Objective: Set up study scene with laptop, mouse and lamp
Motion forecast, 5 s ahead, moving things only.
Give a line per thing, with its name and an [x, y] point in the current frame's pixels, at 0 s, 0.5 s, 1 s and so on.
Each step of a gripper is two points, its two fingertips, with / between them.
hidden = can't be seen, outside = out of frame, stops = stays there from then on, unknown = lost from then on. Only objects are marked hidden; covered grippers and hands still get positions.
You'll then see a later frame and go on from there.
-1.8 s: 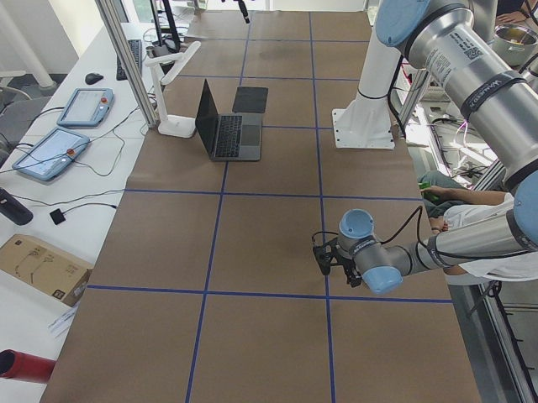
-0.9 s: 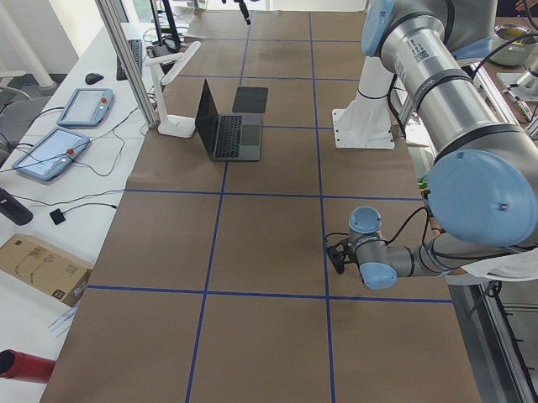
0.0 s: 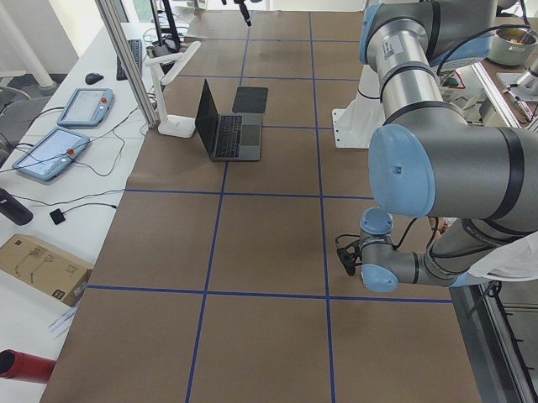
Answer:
robot's left gripper: [376, 283]/[363, 260] [378, 279]/[365, 258] [379, 281]/[367, 259] [381, 280]/[368, 258] [383, 281]/[371, 260] [384, 283]/[372, 263] [384, 281]/[374, 264] [383, 274]/[374, 259] [387, 254]/[378, 241] [381, 241]/[374, 227] [370, 225]/[363, 212]

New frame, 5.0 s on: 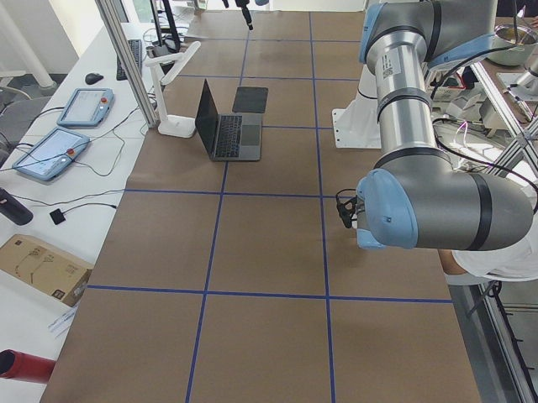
white computer mouse: [364, 225] [343, 203] [323, 181] [307, 154] [293, 130] [279, 117] [264, 104] [254, 95] stops
robot's left gripper: [370, 226]/[364, 212] [346, 204]/[340, 191] [328, 184]/[323, 172] [312, 160]/[309, 148] [295, 136]/[294, 126] [275, 117]/[276, 108] [261, 106]/[262, 98] [254, 102]/[255, 94] stops

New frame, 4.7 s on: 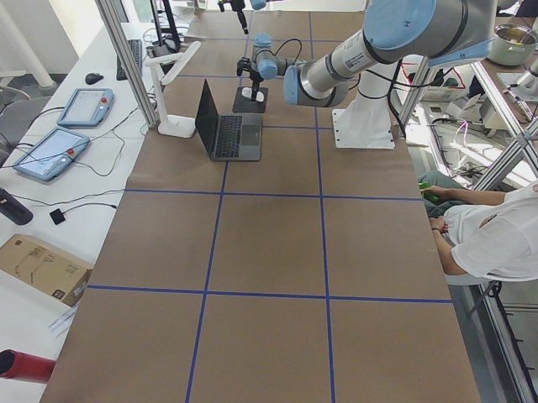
robot's left gripper: [254, 101]/[255, 94] [254, 101]/[255, 94] [254, 102]/[255, 93] [252, 97]/[254, 85] [252, 104]/[254, 89] [248, 143]/[255, 126] [230, 216]/[243, 196] [212, 276]/[227, 249] [216, 291]/[229, 263] [221, 286]/[233, 257] [231, 288]/[241, 258]
robot's right gripper: [248, 34]/[245, 30] [247, 35]/[245, 30] [247, 35]/[245, 30] [247, 35]/[245, 30] [246, 32]/[244, 27] [244, 20]/[242, 15] [256, 15]/[254, 9] [264, 14]/[262, 8] [263, 10]/[262, 4] [271, 9]/[270, 3] [273, 10]/[271, 4]

